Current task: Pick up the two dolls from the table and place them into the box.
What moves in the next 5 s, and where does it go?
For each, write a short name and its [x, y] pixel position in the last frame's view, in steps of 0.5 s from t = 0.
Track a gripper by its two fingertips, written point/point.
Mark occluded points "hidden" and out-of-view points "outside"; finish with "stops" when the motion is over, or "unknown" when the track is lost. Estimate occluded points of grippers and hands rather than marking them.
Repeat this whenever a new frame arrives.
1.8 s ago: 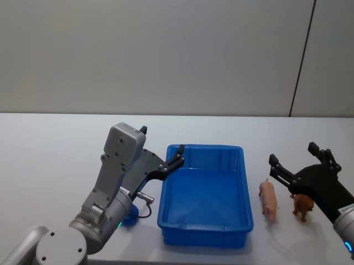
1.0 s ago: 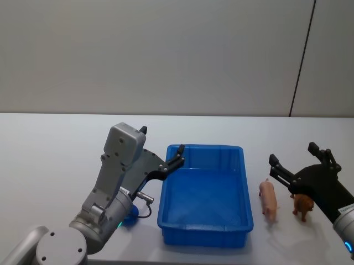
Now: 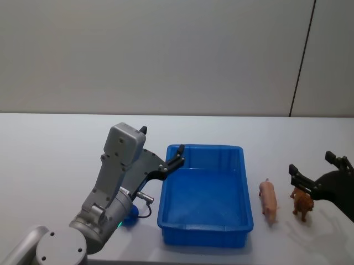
brown toy lion: [302, 202] [302, 202] [302, 202] [302, 202] [302, 200] [303, 187] [293, 158] [262, 135] [220, 151] [207, 192] [203, 209]
robot's right gripper: [290, 170]/[324, 157] [295, 187]/[327, 173] [291, 200]/[322, 186] [288, 206]/[318, 193] [293, 207]/[311, 199] [295, 198]/[309, 192] [288, 167]/[302, 160] [255, 146]/[269, 138] [213, 165]/[225, 155] [196, 183]/[218, 163] [205, 180]/[233, 157]

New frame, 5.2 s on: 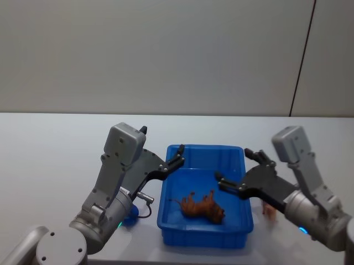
pink toy pig: [268, 200] [268, 200] [268, 200] [268, 200] [268, 200] [268, 198] [266, 188] [265, 164] [262, 140] [247, 158] [231, 176]
robot's right gripper: [217, 176]/[245, 154] [244, 170]/[274, 151] [261, 180]/[291, 162] [266, 201]/[295, 185] [260, 215]/[288, 199] [259, 210]/[279, 200] [263, 202]/[272, 198] [267, 179]/[276, 176] [262, 143]/[271, 139] [239, 149]/[248, 144] [223, 164]/[242, 153]

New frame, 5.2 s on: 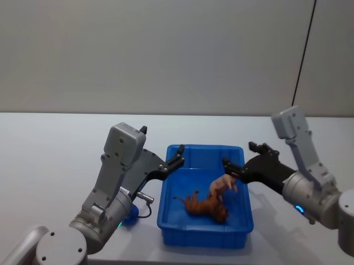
robot's left gripper: [143, 128]/[178, 145] [143, 128]/[178, 145] [142, 129]/[177, 146] [126, 137]/[162, 154] [96, 139]/[133, 154] [98, 145]/[131, 159] [105, 162]/[135, 178] [104, 189]/[133, 206] [100, 199]/[128, 216] [100, 199]/[128, 217] [105, 197]/[131, 216]
robot's right gripper: [225, 161]/[249, 147] [246, 154]/[275, 138] [257, 154]/[286, 137] [260, 154]/[290, 137] stops

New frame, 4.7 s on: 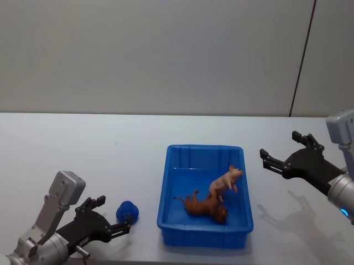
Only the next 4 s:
round blue toy: [127, 213] [127, 213] [127, 213] [122, 210] [121, 209] [129, 192] [153, 165] [169, 168] [185, 172]
robot's left gripper: [102, 198]/[129, 216] [107, 199]/[133, 218] [113, 202]/[135, 219] [114, 204]/[125, 213] [112, 207]/[120, 213] [119, 188]/[125, 193] [151, 155]/[154, 159] [177, 139]/[189, 153] [182, 123]/[205, 151]

